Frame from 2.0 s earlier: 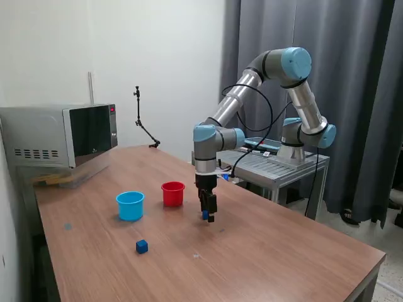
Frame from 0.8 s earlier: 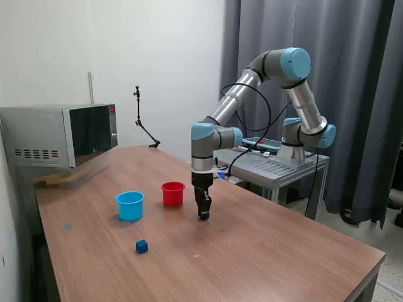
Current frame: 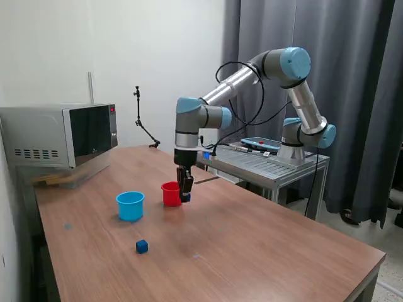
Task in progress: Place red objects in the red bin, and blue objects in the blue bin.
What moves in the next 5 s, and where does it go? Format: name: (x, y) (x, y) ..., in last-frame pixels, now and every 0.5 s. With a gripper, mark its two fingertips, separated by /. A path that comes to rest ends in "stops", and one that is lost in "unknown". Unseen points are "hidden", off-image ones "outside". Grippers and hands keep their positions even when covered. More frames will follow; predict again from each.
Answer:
small blue cube: (186, 197) (173, 170) (166, 143) (158, 131) (146, 127) (136, 136) (132, 153) (128, 167) (130, 175) (136, 183) (139, 188)
gripper: (184, 201)/(184, 201) (170, 173)/(170, 173) (163, 147)/(163, 147) (154, 130)/(154, 130) (143, 129)/(143, 129) (132, 139)/(132, 139) (129, 157)/(129, 157) (125, 170)/(125, 170) (125, 177)/(125, 177) (134, 188)/(134, 188) (136, 192)/(136, 192)

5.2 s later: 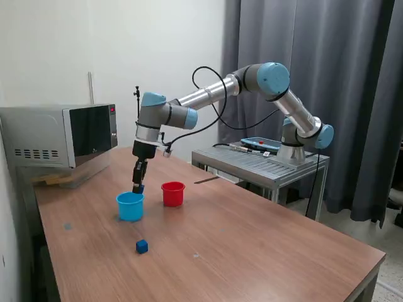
gripper: (136, 192)/(136, 192) (134, 191)/(134, 191) (133, 191)/(133, 191) (130, 188)/(130, 188) (132, 179)/(126, 185) (132, 179)/(128, 186) (137, 185)/(140, 194) (141, 191)/(153, 201) (141, 196)/(156, 204) (143, 217)/(160, 227) (139, 230)/(156, 241)

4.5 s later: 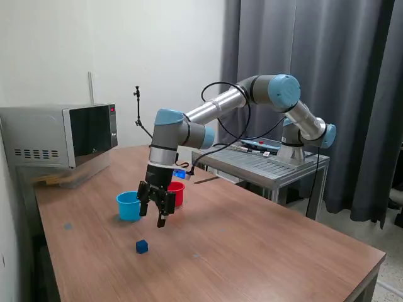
small blue cube: (142, 247) (142, 247) (142, 247) (142, 247) (142, 247) (141, 246) (140, 234) (144, 207) (139, 189) (128, 175) (123, 174)
gripper: (143, 217)/(160, 227) (139, 230)/(156, 241) (134, 236)/(151, 248) (132, 239)/(149, 251) (137, 248)/(144, 253) (140, 252)/(140, 252) (139, 242)/(139, 242) (143, 213)/(143, 213) (141, 192)/(141, 192) (125, 181)/(125, 181) (120, 179)/(120, 179)

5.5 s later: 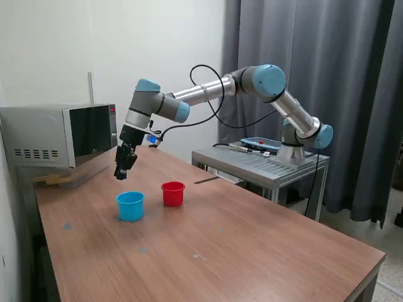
small blue cube: (122, 173) (126, 179) (130, 182) (131, 183) (132, 184) (132, 184) hidden hidden hidden hidden hidden
gripper: (118, 178)/(118, 178) (123, 184)/(123, 184) (127, 188)/(127, 188) (130, 191)/(130, 191) (129, 190)/(129, 190) (128, 189)/(128, 189) (126, 182)/(133, 190) (133, 164)/(141, 171) (177, 123)/(189, 125) (214, 91)/(231, 90) (236, 80)/(254, 79)

